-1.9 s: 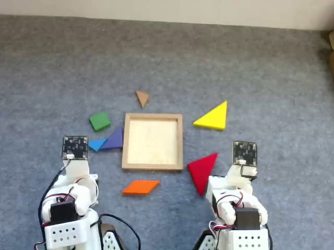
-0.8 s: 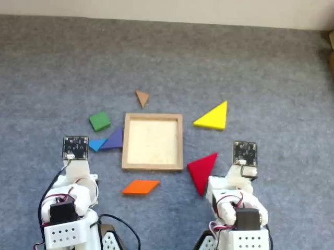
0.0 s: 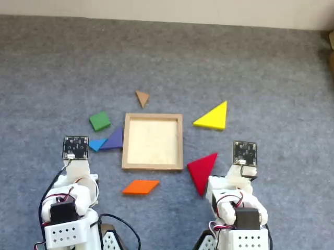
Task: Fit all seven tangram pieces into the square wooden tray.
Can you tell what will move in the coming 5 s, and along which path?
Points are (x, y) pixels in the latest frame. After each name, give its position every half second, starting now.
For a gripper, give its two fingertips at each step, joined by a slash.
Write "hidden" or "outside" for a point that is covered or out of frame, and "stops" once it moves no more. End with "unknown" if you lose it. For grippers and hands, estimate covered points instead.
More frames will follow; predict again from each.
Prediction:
right gripper: (228, 178)/(233, 179) (228, 178)/(233, 179) (228, 178)/(233, 179) (235, 148)/(241, 147) (239, 130)/(244, 129) (230, 111)/(241, 116) (217, 109)/(234, 123) (207, 110)/(229, 130) (206, 111)/(229, 132) (209, 112)/(227, 129) (207, 112)/(224, 129)

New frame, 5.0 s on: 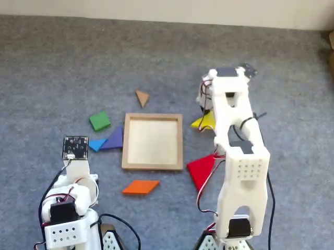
large yellow triangle: (212, 119) (180, 117) (161, 129) (142, 142) (141, 142) (140, 142) (139, 142) (138, 141) stops
right gripper: (207, 112)/(224, 129) (176, 111)/(194, 123) (155, 127)/(176, 132) (134, 142)/(158, 141) (136, 141)/(158, 140) (138, 140)/(159, 138) (141, 139)/(160, 136) (151, 135)/(171, 132) (161, 131)/(181, 128) (173, 137)/(195, 135) (186, 149)/(211, 150)

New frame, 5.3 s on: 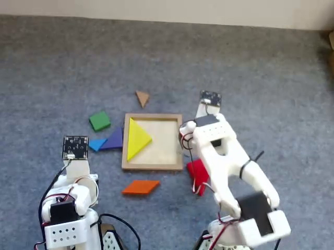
large red triangle: (202, 171) (201, 172) (200, 173) (199, 175) (196, 175) (196, 174) (196, 174) (196, 175) (196, 176) (196, 177) (201, 171)
medium purple triangle: (114, 141) (114, 140) (113, 140) (111, 140) (109, 139) stops
right gripper: (194, 156)/(220, 159) (189, 162)/(218, 165) (186, 166)/(216, 168) (182, 168)/(212, 169) (176, 171)/(207, 169) (174, 173)/(205, 170) (173, 174)/(205, 170) (174, 174)/(205, 170) (176, 174)/(206, 170) (178, 174)/(207, 170) (185, 168)/(215, 166)

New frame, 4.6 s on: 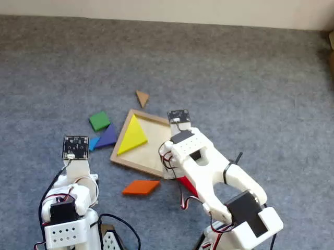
large red triangle: (196, 177) (202, 169) (202, 169) (202, 169) (203, 169) (204, 168) (205, 166) (207, 161) (207, 158) stops
right gripper: (178, 174)/(207, 170) (187, 167)/(217, 165) (188, 168)/(218, 160) (188, 169)/(218, 159) (186, 170)/(216, 162) (188, 170)/(216, 162) (190, 167)/(217, 159) (192, 162)/(218, 154) (192, 158)/(219, 151) (192, 161)/(220, 154) (192, 162)/(220, 154)

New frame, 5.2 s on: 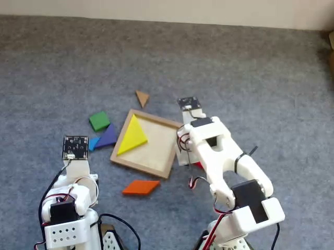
large red triangle: (209, 157) (208, 157) (204, 149) (201, 147) (198, 146) (201, 149) (204, 152) stops
right gripper: (192, 162)/(220, 154) (194, 161)/(217, 152) (196, 157)/(217, 147) (192, 152)/(216, 145) (184, 142)/(213, 138) (187, 143)/(216, 141) (185, 150)/(216, 145) (185, 156)/(216, 147) (185, 157)/(216, 146) (187, 156)/(214, 145) (188, 156)/(212, 145)

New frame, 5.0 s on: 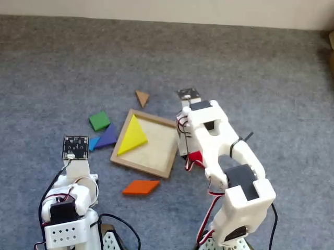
large red triangle: (204, 153) (204, 152) (192, 136) (178, 118) (178, 111) (187, 108) (186, 108) (185, 109) (183, 108) (183, 104) (185, 103)
right gripper: (188, 156)/(212, 145) (188, 155)/(212, 144) (176, 142)/(197, 129) (164, 130)/(182, 111) (164, 122)/(182, 106) (173, 115)/(195, 105) (172, 115)/(194, 105) (171, 115)/(193, 105) (168, 113)/(190, 104) (169, 109)/(191, 101) (171, 108)/(194, 101)

